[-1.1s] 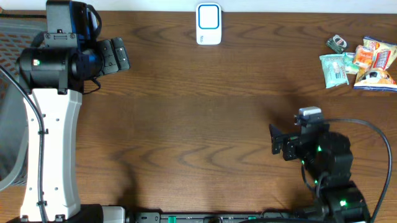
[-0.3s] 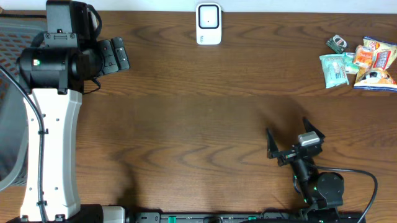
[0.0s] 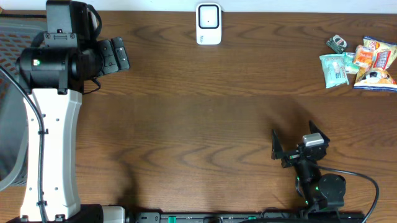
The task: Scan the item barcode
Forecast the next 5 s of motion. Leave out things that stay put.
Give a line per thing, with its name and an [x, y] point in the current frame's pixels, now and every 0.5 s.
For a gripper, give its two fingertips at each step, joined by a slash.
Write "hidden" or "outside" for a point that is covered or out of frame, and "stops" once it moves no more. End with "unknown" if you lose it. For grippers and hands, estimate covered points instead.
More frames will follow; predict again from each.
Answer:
robot's left gripper: [85, 61]/[122, 55] [85, 61]/[122, 55] [85, 61]/[122, 55] [85, 61]/[122, 55] [85, 61]/[122, 55] [85, 61]/[122, 55] [92, 85]/[128, 81] [104, 104]/[139, 108] [102, 133]/[138, 138] [105, 126]/[140, 130] [103, 120]/[138, 123]
robot's right gripper: [273, 130]/[306, 122] [280, 129]/[315, 124] [284, 128]/[318, 125] stops

